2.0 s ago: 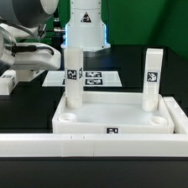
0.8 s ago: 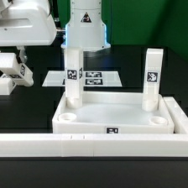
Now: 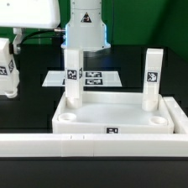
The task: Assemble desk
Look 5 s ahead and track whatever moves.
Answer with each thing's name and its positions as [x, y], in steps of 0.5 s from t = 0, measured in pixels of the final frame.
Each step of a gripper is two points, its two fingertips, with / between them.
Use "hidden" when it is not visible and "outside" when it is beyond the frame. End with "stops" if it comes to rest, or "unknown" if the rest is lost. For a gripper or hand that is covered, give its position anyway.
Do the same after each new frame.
white table leg: [5, 66] [39, 58] [40, 60] [71, 62] [95, 64] [115, 66] [135, 68] [148, 70] [159, 72] [164, 73] [162, 76]
gripper: outside/[11, 54] [29, 43]/[47, 43] [34, 44]/[51, 45] [74, 45]/[93, 45] [97, 48]/[116, 48] [117, 49]/[137, 48] [130, 49]/[149, 49] [143, 53]/[162, 52] [156, 54]/[174, 53] [154, 56]/[173, 55] [153, 57]/[171, 57]

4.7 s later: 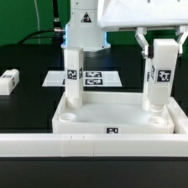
white table leg: [162, 74] [162, 77] [163, 78] [168, 79] [165, 81] [166, 82] [165, 84] [164, 88] stops
gripper: [153, 57]/[171, 56] [153, 58]/[171, 58] [153, 61]/[171, 61] [158, 62]/[175, 61] [156, 64]/[173, 63] [157, 65]/[174, 64] [156, 68]/[173, 67] [156, 71]/[173, 71] [155, 72]/[172, 72] [145, 72]/[180, 71] [146, 60]/[185, 59]

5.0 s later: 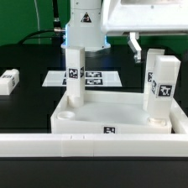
white table leg: [164, 89] [164, 89] [164, 89] [164, 89] [163, 89] [160, 89] [159, 89] [162, 89] [165, 89] [168, 90] [168, 90]
white square tabletop: [112, 113] [112, 113] [112, 113] [112, 113] [112, 113] [111, 113] [111, 113] [113, 114] [116, 115] stops
gripper: [146, 60]/[185, 59] [148, 50]/[186, 49] [145, 59]/[184, 57] [144, 65]/[183, 63] [143, 69]/[182, 67] [153, 69]/[171, 68] [152, 68]/[171, 69] [156, 67]/[171, 71] [160, 67]/[170, 72] [157, 66]/[177, 74] [150, 67]/[186, 74]

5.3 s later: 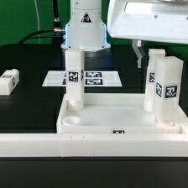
gripper: [148, 67]/outside [148, 70]/outside [157, 70]/[178, 70] [158, 70]/[177, 71] [160, 70]/[178, 73] [163, 70]/[176, 74] [167, 70]/[174, 75] [165, 69]/[176, 77] [157, 69]/[185, 77] [152, 70]/outside [153, 70]/outside

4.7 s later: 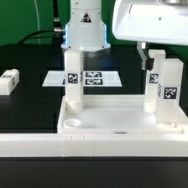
gripper: [153, 69]/outside [153, 71]/outside [163, 72]/[181, 72] [163, 71]/[181, 72] [164, 71]/[181, 74] [167, 71]/[180, 75] [170, 71]/[178, 75] [168, 69]/[182, 78] [161, 69]/outside [156, 70]/outside [151, 72]/outside

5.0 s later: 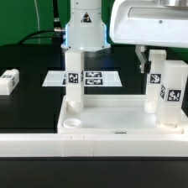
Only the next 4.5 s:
white table leg: [172, 93] [170, 93] [169, 93] [168, 94] [168, 94] [169, 94] [170, 95] stops
gripper: [151, 72]/outside [150, 74]/outside [161, 74]/[178, 75] [161, 74]/[180, 76] [164, 74]/[180, 77] [168, 74]/[178, 78] [170, 74]/[177, 79] [162, 72]/[186, 81] [157, 73]/outside [151, 74]/outside

